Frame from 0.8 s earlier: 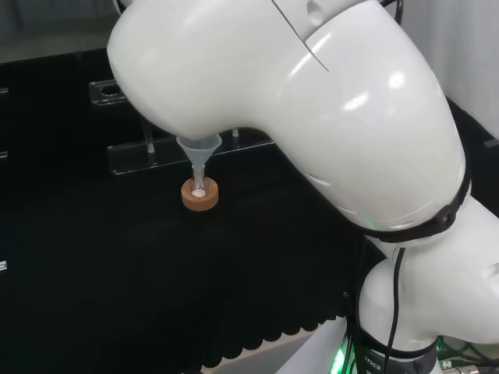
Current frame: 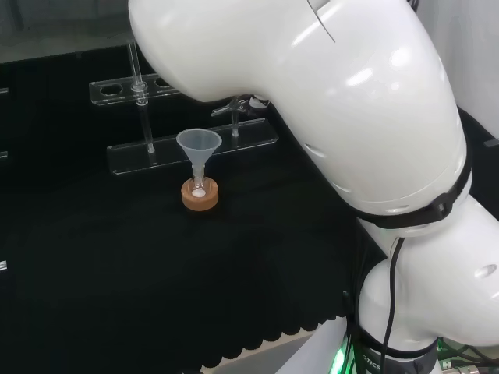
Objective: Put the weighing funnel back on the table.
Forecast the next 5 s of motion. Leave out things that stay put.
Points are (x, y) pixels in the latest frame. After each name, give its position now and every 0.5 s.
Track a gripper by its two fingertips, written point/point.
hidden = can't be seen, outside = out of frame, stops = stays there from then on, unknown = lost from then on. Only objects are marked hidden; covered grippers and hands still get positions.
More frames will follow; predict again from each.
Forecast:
glass weighing funnel: (236, 105) (254, 110) (272, 118) (285, 133) (292, 150) (294, 160) (293, 163) (293, 164) (291, 166) (289, 168) hidden
robot gripper: (242, 108)/(239, 94) (261, 114)/(258, 100) (279, 122)/(276, 108) (291, 139)/(288, 125) (298, 156)/(294, 142) (299, 165)/(296, 151) (299, 168)/(296, 154) (298, 170)/(295, 156) (296, 172)/(293, 158) stops

